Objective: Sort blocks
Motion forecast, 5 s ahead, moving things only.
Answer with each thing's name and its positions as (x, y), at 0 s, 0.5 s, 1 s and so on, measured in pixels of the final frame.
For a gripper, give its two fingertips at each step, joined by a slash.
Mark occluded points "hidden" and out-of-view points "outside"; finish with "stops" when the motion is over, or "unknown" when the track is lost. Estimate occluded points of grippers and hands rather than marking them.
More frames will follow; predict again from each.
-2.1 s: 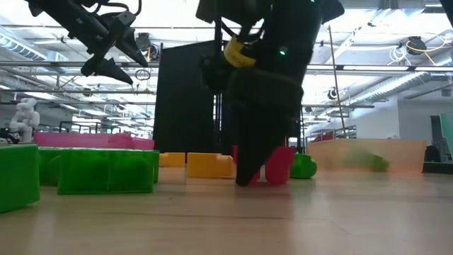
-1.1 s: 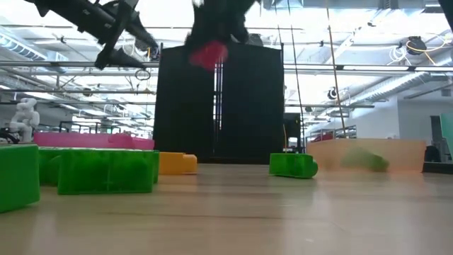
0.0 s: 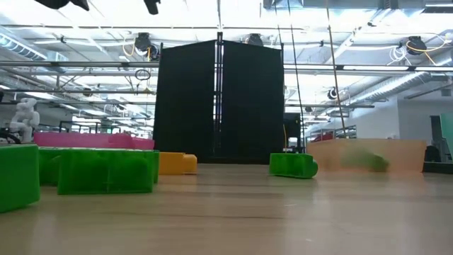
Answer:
robot's left gripper: outside outside outside outside outside outside (188, 15)/(190, 5) (116, 97)/(124, 97) (106, 124)/(119, 124) (128, 119)/(145, 115) (113, 100)/(117, 88)

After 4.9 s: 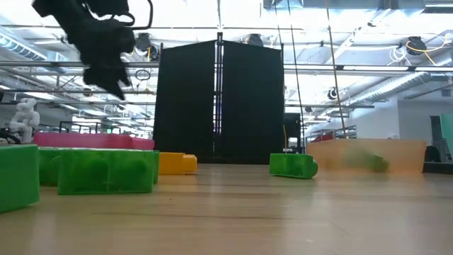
robot's left gripper: (125, 97)/(132, 84) (102, 107)/(99, 96) (107, 142)/(103, 141) (105, 175)/(100, 179) (135, 140)/(136, 139) outside outside outside outside outside outside

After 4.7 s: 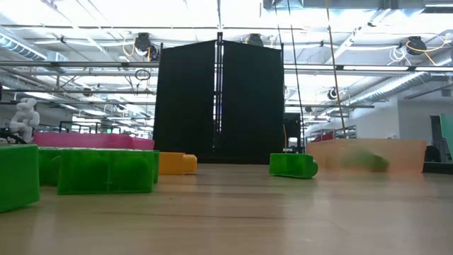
green block: (293, 166) (293, 166) (293, 166) (293, 166) (293, 166) (293, 166) (293, 166) (294, 161) (297, 155) (312, 150) (327, 132)
robot's left gripper: outside outside (201, 7)/outside (163, 41)/(163, 26) (133, 74)/(135, 52) (119, 81)/(117, 58) (119, 81)/(117, 58) (114, 81)/(110, 57) (113, 82)/(109, 59) stops
robot's right gripper: outside outside outside outside outside outside (289, 81)/(297, 91) (279, 142)/(291, 145) (282, 179)/(293, 178) (290, 181)/(297, 180) (272, 128)/(278, 127)

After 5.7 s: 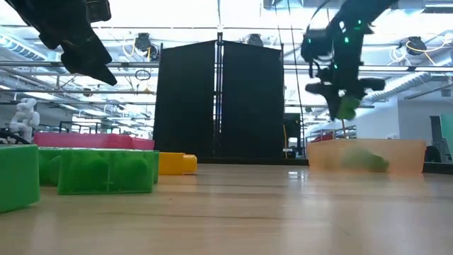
yellow block: (176, 164) (176, 164) (176, 164) (176, 164) (176, 164) (176, 164) (180, 163) (221, 77) (373, 16) hidden hidden
green block: (347, 107) (351, 147) (351, 162) stops
robot's left gripper: (115, 82)/(112, 62) (116, 82)/(113, 63) (117, 82)/(115, 63) (117, 82)/(115, 63) (114, 85)/(112, 68) (114, 85)/(113, 68) (114, 85)/(113, 68) (114, 85)/(113, 68) (115, 85)/(115, 70) (118, 85)/(119, 72) (118, 84)/(120, 72)
robot's right gripper: (331, 120)/(341, 119) (332, 132)/(348, 130) (244, 56)/(251, 66) (180, 85)/(187, 90) (161, 116)/(172, 123) (160, 184)/(174, 179) (170, 198)/(175, 195) (186, 92)/(191, 95) (332, 41)/(332, 49) outside outside

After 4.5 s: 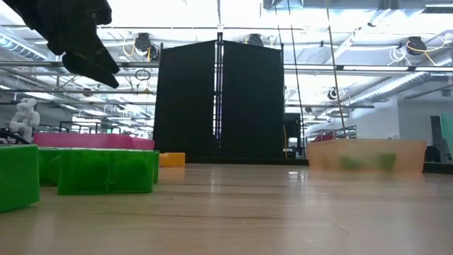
robot's right gripper: outside outside outside outside outside (278, 44)/(291, 49) (229, 52)/(237, 56) (171, 108)/(176, 107) (170, 142)/(171, 139) (172, 160)/(174, 155) (171, 168)/(174, 165)

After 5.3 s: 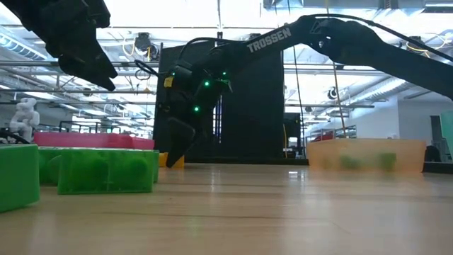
yellow block: (171, 160) hidden hidden hidden hidden (435, 6) hidden hidden hidden hidden hidden
robot's left gripper: (114, 88)/(118, 76) (122, 80)/(127, 67) (125, 6)/outside outside (90, 18)/outside (98, 60)/(78, 15) (96, 80)/(81, 39) (98, 84)/(87, 45) (102, 86)/(96, 50) (102, 88)/(95, 53) (100, 88)/(92, 51)
robot's right gripper: (173, 168)/(175, 166) (189, 112)/(191, 113) (240, 23)/(240, 29) outside outside/(370, 7) outside outside outside (239, 43)/(250, 61) (149, 69)/(161, 88) (101, 119)/(116, 133)

